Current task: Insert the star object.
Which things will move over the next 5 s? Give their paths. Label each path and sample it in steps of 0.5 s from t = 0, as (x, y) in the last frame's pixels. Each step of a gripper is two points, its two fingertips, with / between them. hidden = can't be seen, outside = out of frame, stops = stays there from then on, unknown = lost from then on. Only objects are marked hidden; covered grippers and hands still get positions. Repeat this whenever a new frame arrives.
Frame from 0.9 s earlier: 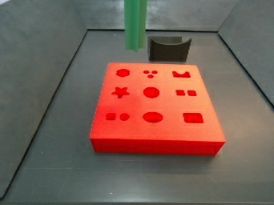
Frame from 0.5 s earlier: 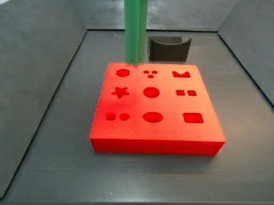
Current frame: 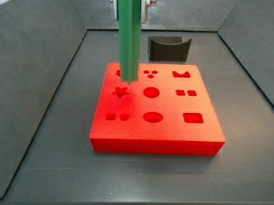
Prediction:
green star-shaped peg: (130, 40) (126, 49) (122, 57) (119, 63) (118, 67) (118, 70) (120, 70) (120, 71) (118, 73) (118, 74) (117, 80)
gripper: (141, 21)/(119, 19) (137, 34)/(116, 30) (133, 42)/(113, 38) (130, 51)/(111, 45) (129, 58)/(111, 53) (128, 59)/(111, 54) (131, 59)/(114, 53) (130, 61)/(112, 55) (129, 62)/(110, 58) (129, 63)/(110, 58) (127, 70)/(109, 66)

